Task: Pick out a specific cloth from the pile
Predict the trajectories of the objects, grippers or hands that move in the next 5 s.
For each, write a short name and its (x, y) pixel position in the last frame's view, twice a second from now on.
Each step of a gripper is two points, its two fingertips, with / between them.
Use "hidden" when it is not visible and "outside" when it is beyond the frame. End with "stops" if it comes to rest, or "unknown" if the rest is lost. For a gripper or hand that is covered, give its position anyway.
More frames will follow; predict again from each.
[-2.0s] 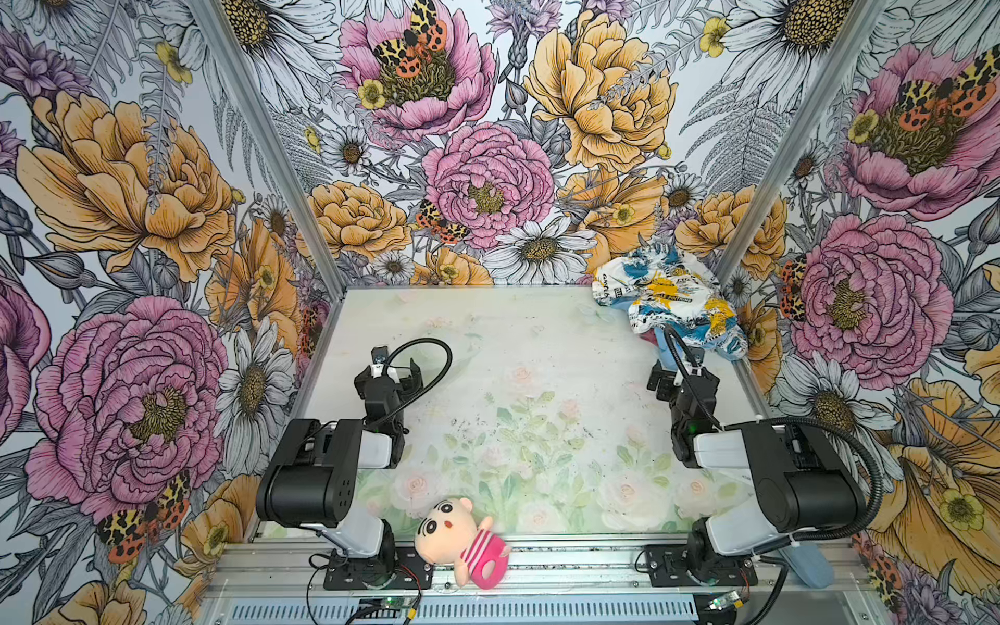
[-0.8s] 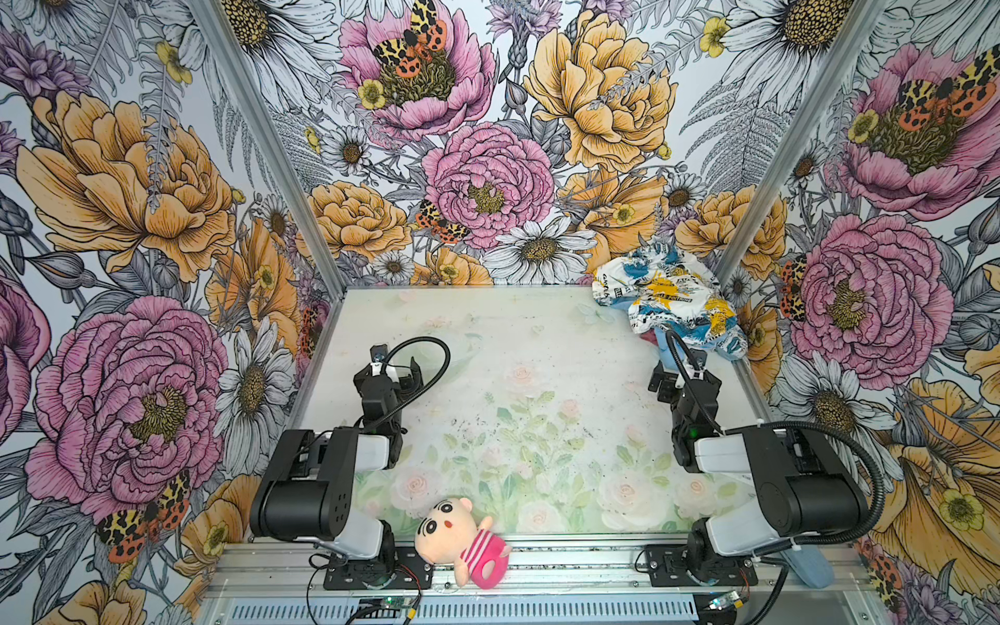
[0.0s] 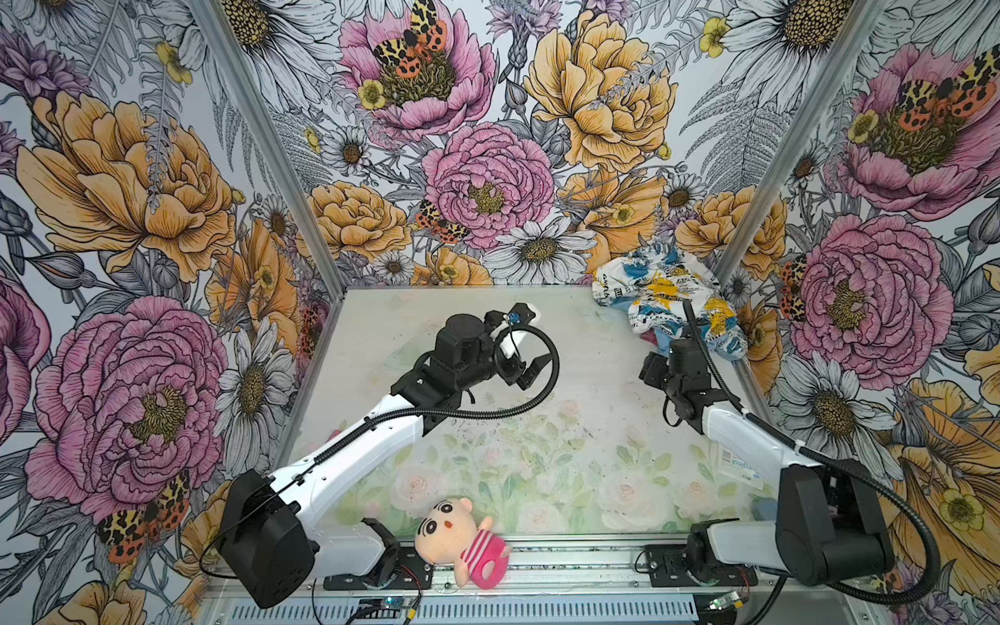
dark red cloth: (652, 330) hidden hidden hidden hidden hidden (647, 319) (650, 260) (591, 258) (459, 320) (475, 333)
left gripper: (527, 309)/(552, 358) (528, 328)/(553, 375) (528, 328)/(553, 375) (531, 329)/(556, 376) (533, 333)/(558, 380) (536, 339)/(562, 386) (536, 339)/(562, 386) (524, 329)/(554, 373) (472, 324)/(510, 356) (397, 342)/(442, 361) (425, 320)/(444, 319)
right gripper: (648, 358)/(684, 350) (633, 347)/(666, 339) (634, 333)/(666, 325) (633, 322)/(659, 316) (633, 319)/(653, 312) (637, 319)/(645, 314) (653, 302)/(659, 298) (673, 190)/(679, 187) (596, 185)/(602, 182) (470, 281)/(473, 278) (516, 359)/(527, 344)

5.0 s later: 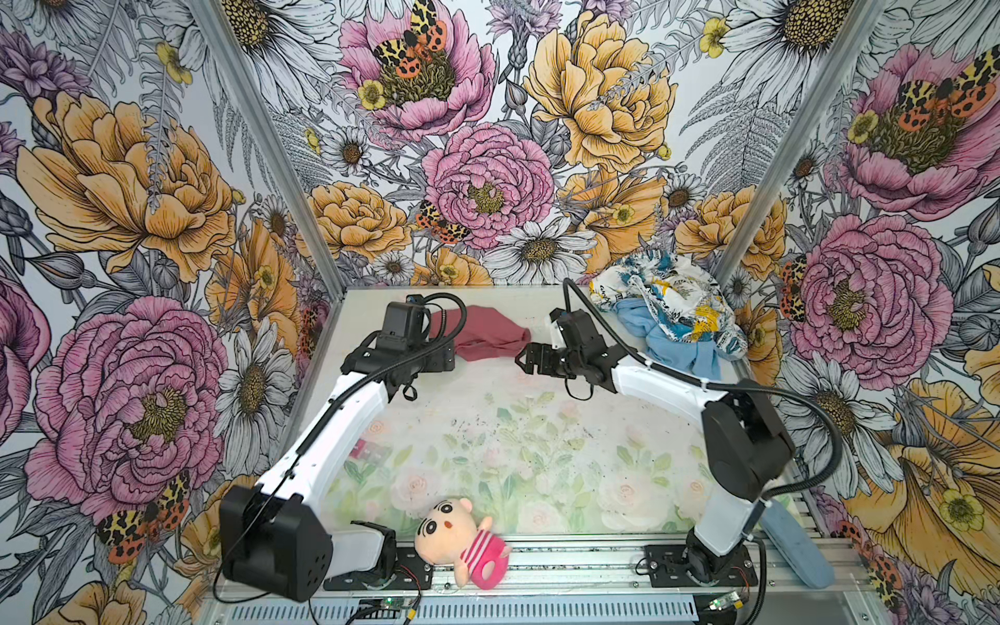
dark red cloth: (475, 333) (469, 333) (465, 331) (458, 320) (438, 273) (400, 301) (453, 316) (436, 328) (442, 336) (445, 339) (451, 340)
left gripper: (425, 320)/(444, 319) (512, 347)/(528, 353) (507, 348)/(518, 352) (492, 311)/(499, 314) (416, 213)/(422, 214) (396, 222)/(402, 223) (459, 259)/(466, 262) (386, 297)/(392, 300) (419, 306)/(436, 308) (455, 342)/(473, 345) (444, 330)/(456, 334)
right gripper: (516, 359)/(527, 344) (564, 409)/(577, 430) (569, 405)/(586, 432) (567, 405)/(584, 432) (556, 398)/(573, 425) stops

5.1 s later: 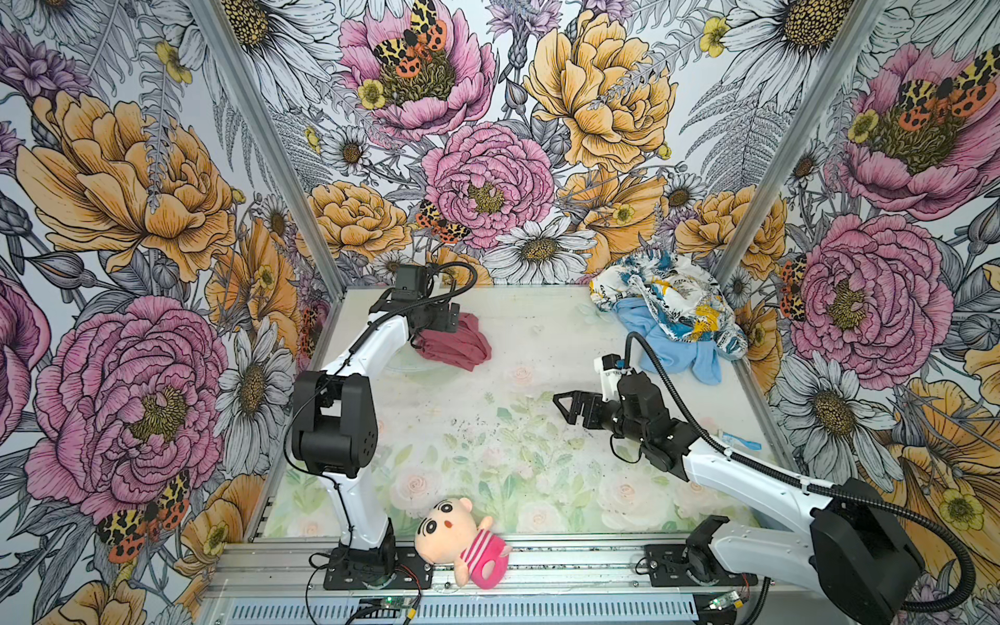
dark red cloth: (452, 341) (456, 341) (456, 340) (450, 333) (435, 308) (425, 331) (414, 328) (430, 328) (430, 336) (430, 336) (425, 327)
left gripper: (442, 328)/(453, 331) (445, 335)/(456, 338) (442, 334)/(450, 335) (433, 326)/(439, 328) (425, 295)/(431, 297) (417, 322)/(423, 323) (424, 330)/(437, 329) (450, 338)/(459, 338) (433, 333)/(442, 333) (438, 323)/(454, 325) (466, 347)/(480, 348)
right gripper: (553, 397)/(572, 423) (555, 399)/(573, 425) (558, 396)/(576, 423) (560, 391)/(578, 419) (563, 386)/(583, 414) (566, 380)/(586, 411) (569, 379)/(590, 409) stops

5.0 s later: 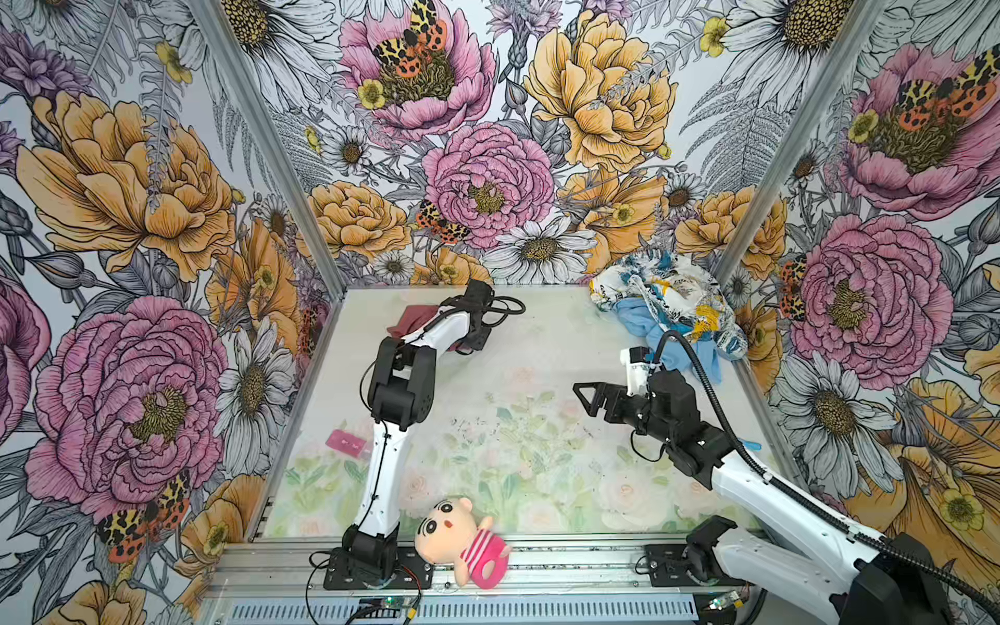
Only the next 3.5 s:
left gripper: (466, 347)/(480, 348) (454, 338)/(463, 340) (414, 321)/(421, 323) (397, 343)/(406, 342) (390, 335)/(405, 331) (381, 323)/(398, 320) (384, 331)/(406, 341) (370, 383)/(417, 377)
right gripper: (572, 386)/(592, 416) (571, 386)/(591, 415) (566, 386)/(586, 414) (566, 387)/(586, 415) (566, 386)/(586, 414) (566, 386)/(587, 414) (583, 382)/(605, 407) (652, 369)/(689, 375)

